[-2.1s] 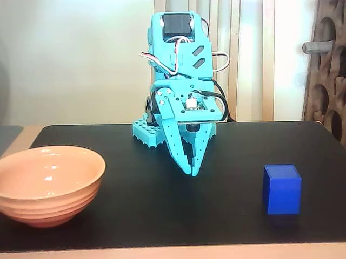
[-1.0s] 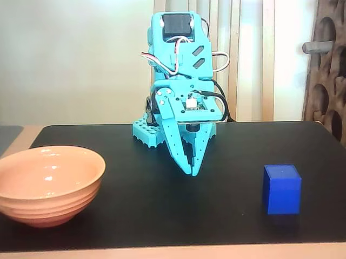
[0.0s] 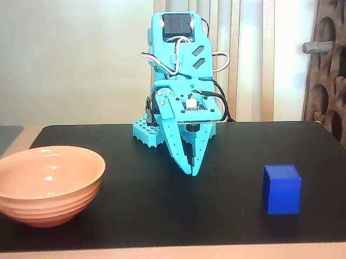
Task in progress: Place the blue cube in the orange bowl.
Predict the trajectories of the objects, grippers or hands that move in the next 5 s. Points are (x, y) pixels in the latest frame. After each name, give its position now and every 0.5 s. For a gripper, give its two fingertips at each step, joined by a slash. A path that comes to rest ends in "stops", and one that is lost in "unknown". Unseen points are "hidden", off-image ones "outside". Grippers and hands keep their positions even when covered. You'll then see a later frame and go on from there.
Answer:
gripper: (191, 176)/(191, 176) (191, 176)/(191, 176) (191, 176)/(191, 176) (191, 176)/(191, 176) (191, 177)/(191, 177) (191, 177)/(188, 177) (191, 178)/(144, 180) (191, 177)/(136, 179) (194, 176)/(135, 179) (197, 161)/(135, 163) (201, 133)/(136, 135)

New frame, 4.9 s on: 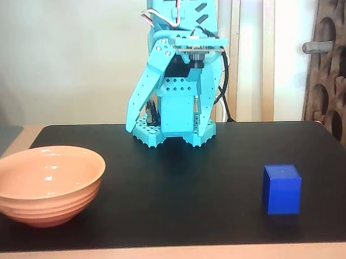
gripper: (199, 138)/(134, 140) (230, 123)/(166, 129) (278, 112)/(219, 122) (321, 118)/(268, 138) outside/(296, 157) (340, 132)/(281, 162) (315, 157)/(255, 183) (312, 172)/(252, 196) (310, 183)/(251, 206) (324, 182)/(265, 208) (312, 185)/(254, 209)

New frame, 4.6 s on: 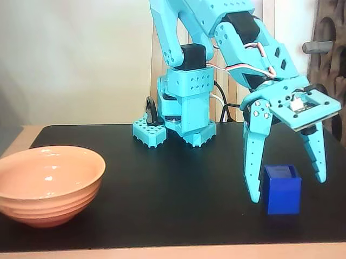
blue cube: (282, 189) (282, 189) (282, 189) (282, 189) (282, 189) (282, 189) (284, 188) (285, 187) (287, 188) (295, 190) (295, 190)
gripper: (324, 182)/(265, 208) (313, 185)/(255, 209) (314, 184)/(256, 209) (311, 187)/(253, 211) (310, 190)/(251, 213) (305, 196)/(264, 211) (305, 198)/(273, 209) (306, 197)/(275, 208) (308, 183)/(277, 197) (315, 155)/(283, 174) (315, 155)/(282, 175)

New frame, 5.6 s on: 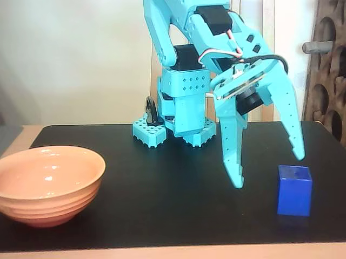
blue cube: (295, 190) (295, 190) (295, 190) (295, 190) (293, 190) (288, 188) (283, 186) (285, 183) (294, 168) (296, 131) (254, 92)
gripper: (302, 162)/(248, 192) (268, 172)/(215, 199) (315, 160)/(263, 192) (330, 158)/(280, 190) (314, 176)/(262, 203) (307, 188)/(255, 211) (307, 191)/(277, 203) (307, 191)/(278, 203) (318, 173)/(290, 188) (325, 133)/(297, 155) (287, 91)/(254, 112)

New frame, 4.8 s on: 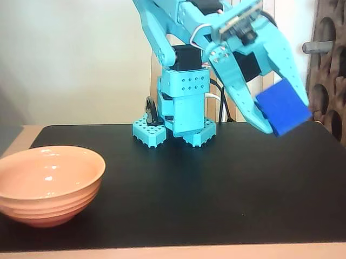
blue cube: (283, 107) (210, 69) (146, 52) (102, 64) (62, 83) (60, 111) (56, 133) (54, 144) (54, 157) (52, 162) (44, 162)
gripper: (307, 109)/(277, 131) (239, 69)/(203, 87) (168, 55)/(130, 66) (112, 63)/(78, 70) (75, 93)/(48, 96) (66, 116)/(41, 116) (66, 147)/(43, 143) (55, 154)/(35, 149) (58, 170)/(39, 164) (57, 176)/(39, 170) (49, 176)/(30, 169)

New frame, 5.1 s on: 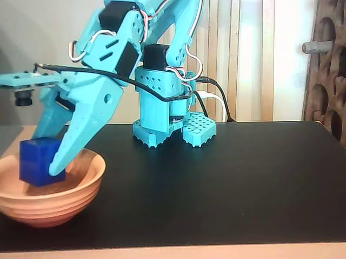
blue cube: (42, 162) (45, 171) (43, 175) (41, 178) stops
gripper: (48, 177)/(30, 170) (51, 187)/(32, 180) (51, 190)/(33, 183) (51, 188)/(19, 177) (51, 187)/(16, 175) (51, 187)/(16, 174) (46, 161)/(6, 153) (85, 137)/(30, 134) (182, 127)/(110, 134) (232, 118)/(162, 130) (247, 112)/(180, 126)

